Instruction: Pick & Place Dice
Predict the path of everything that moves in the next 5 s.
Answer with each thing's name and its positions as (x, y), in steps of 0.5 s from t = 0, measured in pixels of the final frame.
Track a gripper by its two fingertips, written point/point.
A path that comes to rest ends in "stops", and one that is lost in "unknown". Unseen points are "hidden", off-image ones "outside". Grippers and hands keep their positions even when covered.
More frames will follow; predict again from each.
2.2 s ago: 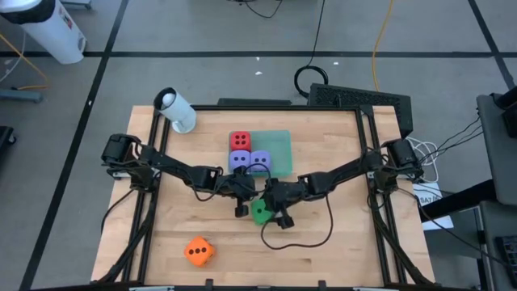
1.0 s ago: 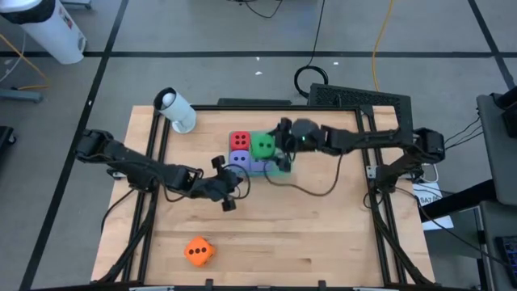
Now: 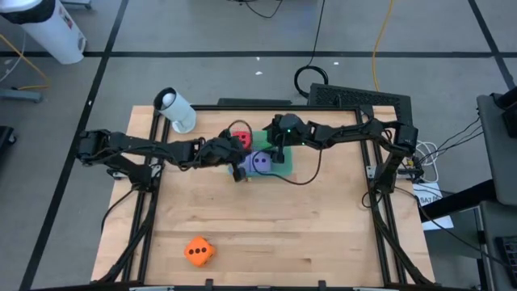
large green die: (275, 142) (277, 143) (277, 143) (276, 143) (270, 143) (263, 142) stops
robot's left gripper: (251, 152)/(251, 152) (245, 147)/(245, 147) (226, 143)/(226, 143) (220, 149)/(220, 149) (225, 153)/(225, 153) (231, 155)/(231, 155) (230, 155)/(230, 155) (223, 152)/(223, 152) (220, 166)/(220, 166) (207, 192)/(207, 193) (194, 223)/(194, 223)
robot's right gripper: (260, 149)/(262, 129) (266, 135)/(271, 115) (288, 132)/(289, 130) (288, 137)/(288, 137) (283, 142)/(283, 142) (270, 144)/(270, 144) (271, 145)/(271, 145) (276, 136)/(276, 136) (289, 152)/(289, 152) (296, 162)/(296, 162) (296, 164)/(296, 164)

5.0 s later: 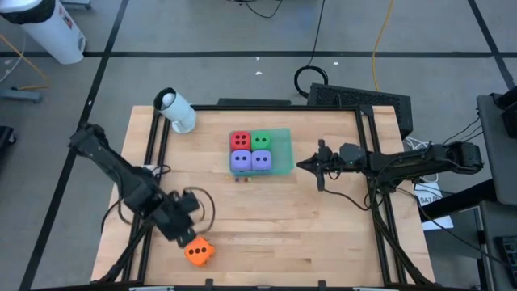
large orange die: (200, 251) (200, 251) (202, 250) (219, 241) (244, 227) (265, 213) (271, 205) (275, 188) stops
robot's left gripper: (194, 223)/(194, 223) (188, 245)/(189, 248) (184, 264)/(184, 264) (216, 240)/(216, 240) (261, 198)/(261, 198) (248, 212)/(248, 212) (266, 219)/(266, 219) (269, 207)/(269, 207) (239, 188)/(239, 188) (231, 181)/(231, 181) (228, 186)/(228, 186)
robot's right gripper: (296, 164)/(296, 164) (296, 170)/(296, 170) (296, 168)/(296, 168) (296, 168)/(296, 168) (296, 170)/(296, 170) (296, 170)/(296, 170) (296, 167)/(296, 167) (296, 167)/(296, 167) (297, 174)/(297, 173) (288, 176)/(289, 172) (275, 191)/(280, 173)

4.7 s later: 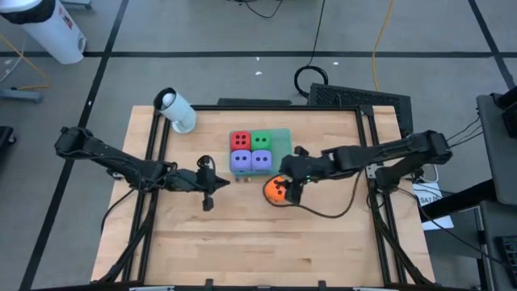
large orange die: (277, 189) (277, 189) (277, 190) (277, 191) (279, 195) (279, 187) (280, 164) (280, 156) (279, 161) (279, 163) (278, 166)
robot's left gripper: (230, 182)/(230, 183) (228, 186)/(228, 187) (228, 186)/(228, 187) (228, 187)/(228, 188) (227, 187)/(228, 188) (227, 187)/(228, 188) (228, 187)/(228, 188) (227, 187)/(227, 188) (227, 187)/(227, 188) (233, 183)/(233, 183) (264, 172)/(264, 172)
robot's right gripper: (279, 181)/(282, 171) (273, 196)/(280, 176) (274, 196)/(280, 176) (275, 198)/(280, 178) (283, 205)/(281, 184) (281, 205)/(278, 184) (278, 167)/(278, 145) (280, 165)/(279, 144) (281, 172)/(278, 152) (278, 176)/(275, 156) (275, 176)/(272, 156)

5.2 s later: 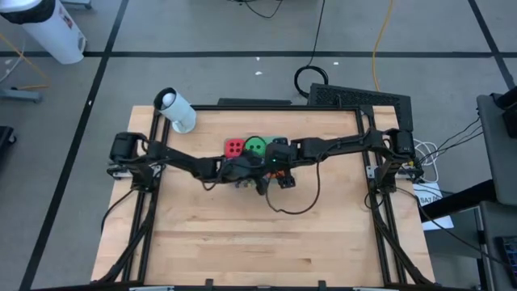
large purple die: (236, 168) (235, 173) (234, 179) (234, 179) (234, 179) (235, 175) (235, 170) (236, 165) stops
robot's left gripper: (272, 167)/(272, 167) (272, 169)/(272, 169) (270, 169)/(270, 169) (268, 171)/(268, 171) (231, 175)/(231, 175) (230, 204)/(230, 205) (239, 188)/(239, 188) (243, 186)/(243, 186) (230, 180)/(230, 181) (225, 179)/(226, 179) (221, 179)/(222, 180)
robot's right gripper: (275, 177)/(272, 157) (277, 184)/(271, 164) (276, 181)/(270, 160) (281, 173)/(278, 154) (298, 160)/(298, 156) (298, 173)/(298, 173) (298, 176)/(298, 176) (295, 183)/(295, 183) (285, 194)/(285, 194) (277, 181)/(277, 181) (277, 186)/(277, 186)

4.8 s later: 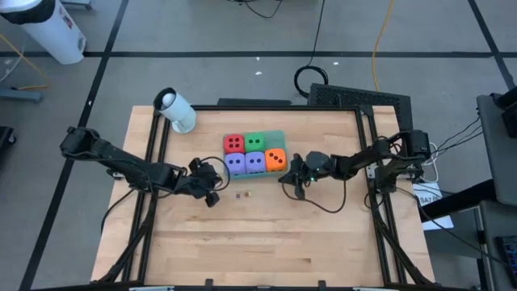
robot's left gripper: (222, 179)/(222, 179) (222, 182)/(222, 182) (224, 196)/(224, 197) (225, 194)/(225, 194) (215, 184)/(216, 185) (219, 180)/(221, 185) (217, 174)/(223, 186) (221, 173)/(225, 185) (220, 176)/(223, 185) (221, 180)/(222, 182) (222, 188)/(222, 189)
robot's right gripper: (277, 180)/(277, 180) (276, 192)/(276, 192) (274, 192)/(274, 191) (269, 192)/(269, 191) (275, 189)/(275, 189) (291, 176)/(291, 176) (297, 176)/(297, 176) (305, 171)/(305, 171) stops

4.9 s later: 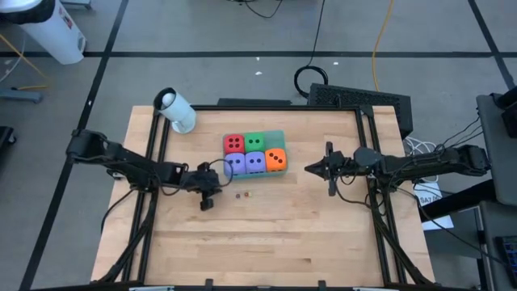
tiny yellow die: (220, 188) (217, 184) (208, 166) (234, 140) (259, 128) (276, 136) (276, 138) (276, 138) hidden hidden hidden
robot's left gripper: (222, 188)/(222, 190) (219, 185)/(219, 187) (210, 166)/(210, 168) (219, 136)/(220, 138) (267, 125)/(267, 127) (276, 133)/(277, 135) (275, 138)/(276, 140) (274, 136)/(276, 142) (269, 131)/(272, 143) (271, 130)/(273, 142) (244, 113)/(245, 117)

